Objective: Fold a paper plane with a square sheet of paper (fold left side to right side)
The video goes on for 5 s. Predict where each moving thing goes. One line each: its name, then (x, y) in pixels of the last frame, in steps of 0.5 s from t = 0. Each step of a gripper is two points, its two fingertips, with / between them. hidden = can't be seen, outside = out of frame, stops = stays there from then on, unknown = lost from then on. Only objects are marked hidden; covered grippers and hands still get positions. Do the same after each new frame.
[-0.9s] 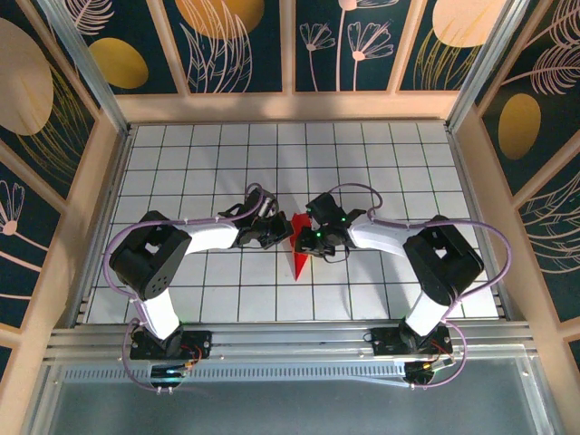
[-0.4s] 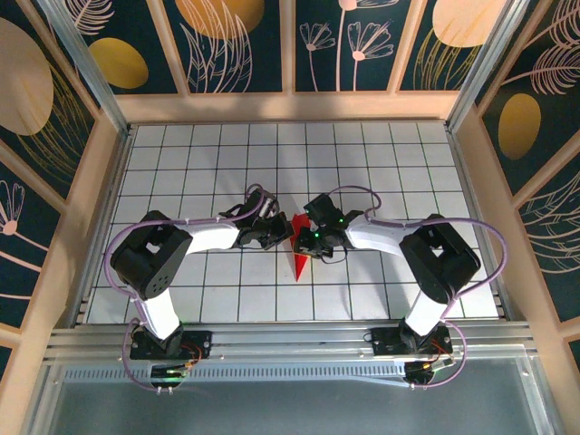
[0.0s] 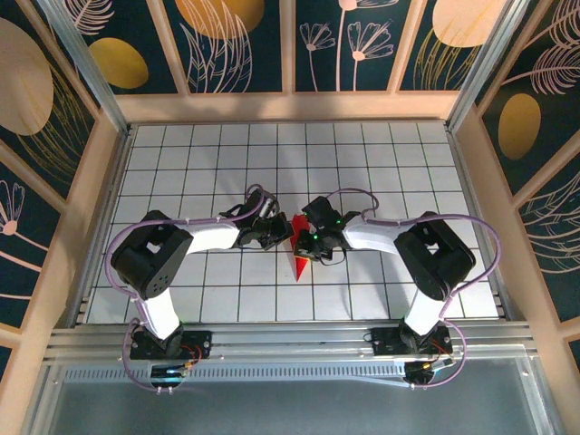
red paper plane: (302, 242) (301, 238) (307, 196) (320, 189) (326, 188) stops
robot's left gripper: (292, 234)/(292, 234) (278, 221)/(289, 213) (223, 205)/(245, 192) (203, 217)/(228, 203) (209, 221)/(235, 208) (211, 222)/(236, 209) (212, 223)/(238, 211) (211, 217)/(238, 204) stops
robot's right gripper: (297, 255)/(301, 256) (298, 250)/(299, 250) (308, 210)/(308, 210) (321, 204)/(322, 204) (326, 201)/(327, 201) (326, 202)/(329, 202) (324, 202)/(331, 202) (323, 202)/(332, 202) (323, 201)/(332, 202) (324, 201)/(334, 201) (322, 196)/(335, 197)

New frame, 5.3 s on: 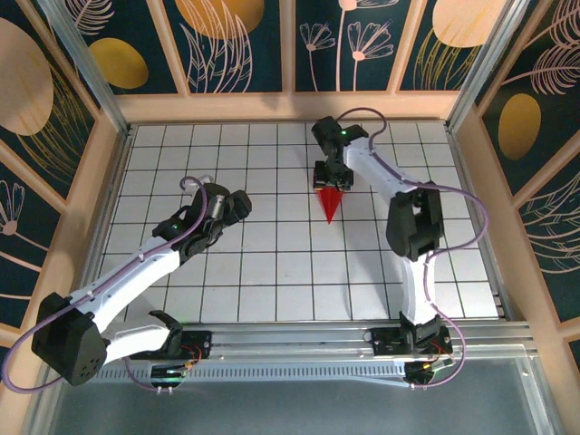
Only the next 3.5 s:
robot's left gripper: (213, 213)/(241, 199) (196, 207)/(225, 191) (180, 202)/(209, 183) (157, 205)/(191, 189) (138, 217)/(171, 201) (148, 217)/(180, 206) (146, 206)/(178, 197) (148, 204)/(180, 195)
robot's right gripper: (321, 188)/(338, 188) (335, 194)/(362, 195) (368, 193)/(400, 199) (397, 203)/(428, 212) (399, 203)/(429, 211) (394, 195)/(425, 200) stops

